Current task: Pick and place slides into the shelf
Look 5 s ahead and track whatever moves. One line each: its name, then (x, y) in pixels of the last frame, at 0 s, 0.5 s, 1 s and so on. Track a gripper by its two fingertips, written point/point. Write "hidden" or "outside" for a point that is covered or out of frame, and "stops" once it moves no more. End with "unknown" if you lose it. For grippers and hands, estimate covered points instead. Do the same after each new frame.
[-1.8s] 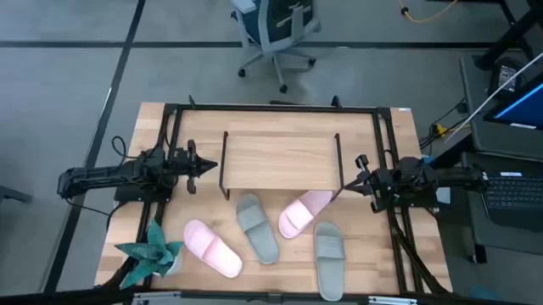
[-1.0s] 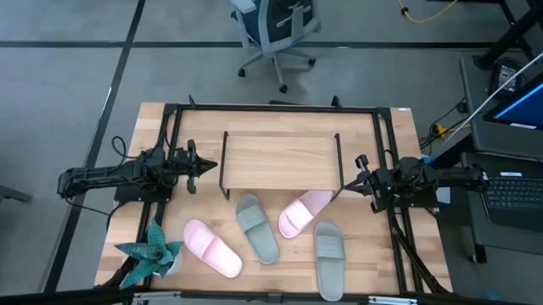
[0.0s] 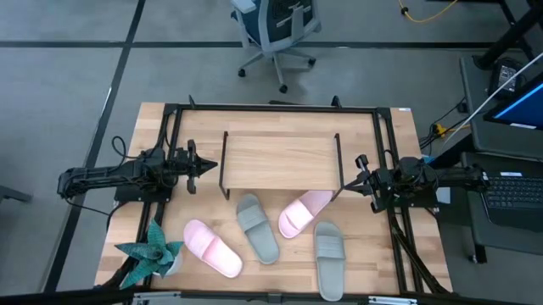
robot's left gripper: (218, 165)/(218, 165) (218, 165)/(218, 165) (218, 165)/(218, 165) (218, 165)/(218, 165) (218, 165)/(218, 165) (218, 165)/(218, 165) (214, 179)/(214, 179) (215, 179)/(215, 179) (215, 178)/(215, 178) (216, 174)/(216, 174) (215, 173)/(215, 173)

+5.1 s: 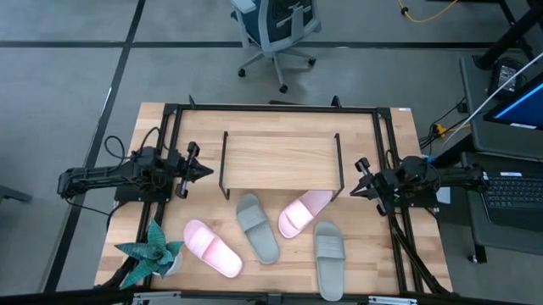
robot's left gripper: (214, 172)/(214, 172) (206, 164)/(206, 164) (215, 181)/(215, 181) (223, 184)/(223, 184) (234, 202)/(234, 202) (235, 212)/(235, 212) stops
robot's right gripper: (351, 194)/(350, 193) (355, 190)/(354, 190) (346, 203)/(346, 203) (337, 204)/(337, 204) (328, 219)/(328, 219) (325, 241)/(325, 241) (330, 247)/(330, 247) (337, 256)/(337, 256) (336, 255)/(336, 250) (332, 265)/(332, 257) (330, 266)/(330, 265)

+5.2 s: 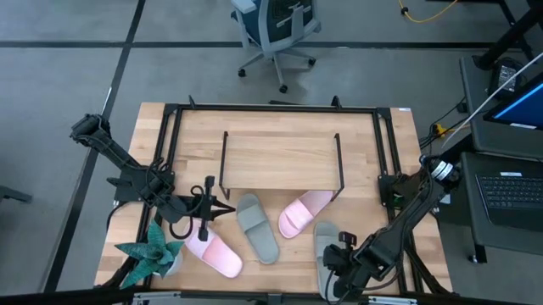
gray slide sandal: (329, 260) (329, 260) (329, 260) (329, 260) (329, 260) (329, 260) (329, 259) (329, 259) (329, 259) (325, 269) (307, 270)
robot's right gripper: (332, 269)/(332, 268) (333, 268)/(333, 268) (335, 264)/(336, 261) (334, 268)/(336, 255) (330, 261)/(331, 250) (334, 256)/(335, 247) (335, 254)/(336, 245) (334, 252)/(335, 249) (334, 251)/(334, 251) (330, 256)/(330, 255) (311, 251)/(311, 250)

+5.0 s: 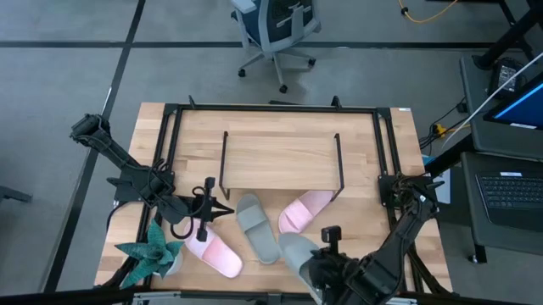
gray slide sandal: (307, 270) (296, 234) (284, 198) (305, 175) (322, 165) (322, 160) (322, 158) (323, 156) (322, 160) stops
robot's right gripper: (311, 251)/(311, 250) (294, 217)/(294, 216) (292, 185)/(292, 184) (315, 164)/(315, 164) (330, 155)/(330, 155) (328, 149)/(329, 149) (327, 147)/(328, 147) (329, 145)/(329, 144) (328, 147)/(329, 147) stops

